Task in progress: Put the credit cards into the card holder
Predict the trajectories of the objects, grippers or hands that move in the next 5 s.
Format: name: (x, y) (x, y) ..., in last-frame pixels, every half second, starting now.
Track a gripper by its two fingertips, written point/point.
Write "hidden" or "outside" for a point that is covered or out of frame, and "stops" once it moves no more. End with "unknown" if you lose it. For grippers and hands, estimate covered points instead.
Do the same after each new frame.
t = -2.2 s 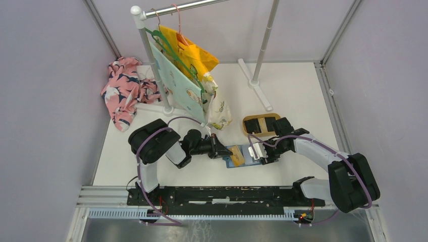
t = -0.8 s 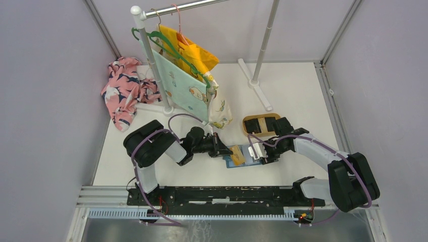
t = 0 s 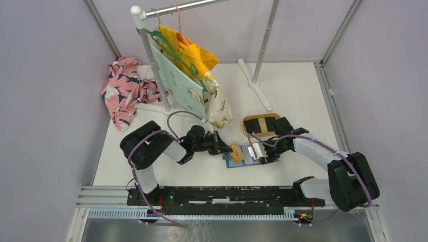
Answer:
gold credit card: (236, 153) (235, 152) (237, 152) (237, 154) (239, 155) (241, 156) (242, 157) (244, 156) (246, 156) hidden hidden
robot's left gripper: (232, 150)/(232, 150) (231, 149)/(231, 149) (233, 150)/(233, 150) (233, 152)/(233, 152) (235, 153)/(235, 153) (236, 155)/(236, 155) (238, 155)/(238, 155) (239, 154)/(239, 154) (241, 153)/(241, 153) stops
robot's right gripper: (262, 161)/(258, 152) (262, 161)/(258, 152) (262, 161)/(258, 152) (262, 161)/(258, 152) (262, 161)/(258, 152) (262, 161)/(258, 152) (262, 161)/(258, 152) (262, 161)/(258, 152) (261, 161)/(258, 152) (262, 158)/(258, 148) (236, 162)/(235, 162)

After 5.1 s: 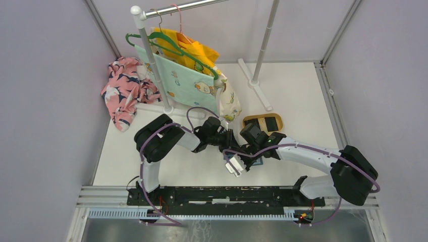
gold credit card: hidden hidden hidden hidden (249, 152) (251, 152) (247, 152) (241, 154) stops
blue card holder: (243, 156) (243, 156) (243, 156) (243, 155) (243, 156) (244, 155) (241, 155) stops
robot's left gripper: (242, 153)/(243, 153) (242, 153)/(243, 153) (242, 153)/(244, 153) (242, 152)/(245, 151) (234, 149)/(239, 149) (215, 142)/(223, 146) (207, 151)/(219, 155) (205, 152)/(220, 158) (211, 151)/(219, 154) (216, 151)/(216, 151) (229, 149)/(229, 149)
robot's right gripper: (234, 162)/(234, 162) (234, 158)/(234, 158) (241, 156)/(241, 156) (247, 155)/(246, 155) (253, 149)/(252, 146) (263, 148)/(262, 145) (260, 153)/(259, 150) (253, 158)/(252, 156) (253, 158)/(252, 156) (252, 159)/(251, 156) (247, 159)/(246, 156)

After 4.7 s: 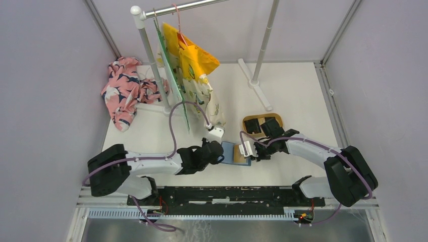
blue card holder: (235, 154) (238, 154) (242, 156) (247, 159) (250, 160) (249, 160) (249, 160) (250, 161) (251, 160) (242, 154) (225, 142)
robot's left gripper: (217, 150)/(217, 150) (236, 152)/(236, 152) (248, 155)/(248, 155) (257, 163)/(257, 163) (258, 167)/(260, 168) (244, 163)/(252, 169) (229, 162)/(239, 163) (239, 166)/(246, 163) (245, 167)/(246, 166) (242, 160)/(242, 160) (213, 152)/(213, 152)
robot's right gripper: (251, 159)/(251, 157) (249, 152)/(249, 150) (254, 144)/(255, 141) (252, 142)/(253, 139) (250, 153)/(250, 151) (250, 152)/(250, 151) (251, 152)/(251, 150) (251, 152)/(251, 150) (252, 152)/(252, 151) (255, 155)/(254, 151) (263, 134)/(265, 130)

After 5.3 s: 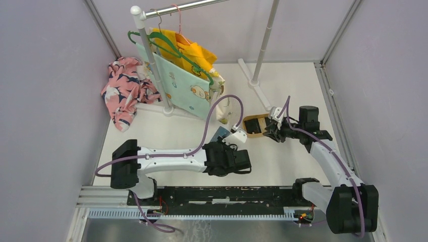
blue card holder: (221, 138) (227, 155) (232, 164) hidden (233, 164) stops
robot's left gripper: (214, 147)/(214, 147) (222, 162)/(222, 162) (227, 168)/(235, 179) (225, 160)/(229, 163) (215, 158)/(217, 160) (222, 164)/(223, 164) stops
robot's right gripper: (263, 133)/(265, 129) (263, 133)/(265, 128) (263, 135)/(264, 130) (256, 157)/(254, 150) (231, 147)/(229, 143) (226, 151)/(223, 146) (226, 151)/(225, 148) stops

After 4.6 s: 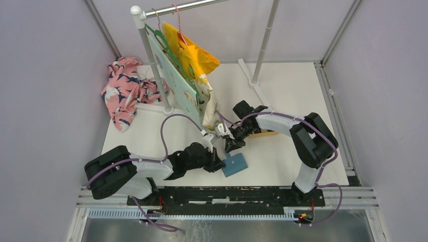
robot's right gripper: (226, 152)/(225, 150) (226, 151)/(225, 150) (227, 149)/(227, 149) (231, 155)/(231, 155) (231, 155)/(231, 155) (233, 157)/(233, 157) (234, 158)/(234, 158) (234, 161)/(234, 161) stops

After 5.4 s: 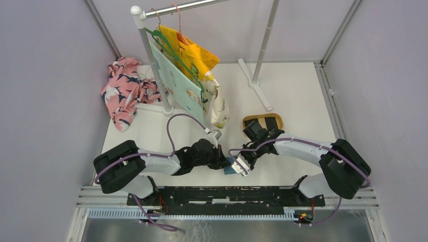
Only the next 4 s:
robot's left gripper: (230, 164)/(230, 164) (229, 164)/(229, 164) (237, 156)/(237, 156) (237, 161)/(237, 161) (238, 161)/(238, 161) (238, 161)/(238, 161) (238, 160)/(238, 160) (214, 143)/(227, 148) (176, 115)/(196, 118)
robot's right gripper: (236, 164)/(236, 164) (236, 165)/(236, 165) (238, 165)/(238, 165) (238, 165)/(238, 165) (239, 165)/(239, 165) (240, 165)/(240, 165) (253, 170)/(246, 162) (278, 121)/(292, 104) (301, 91)/(329, 85)

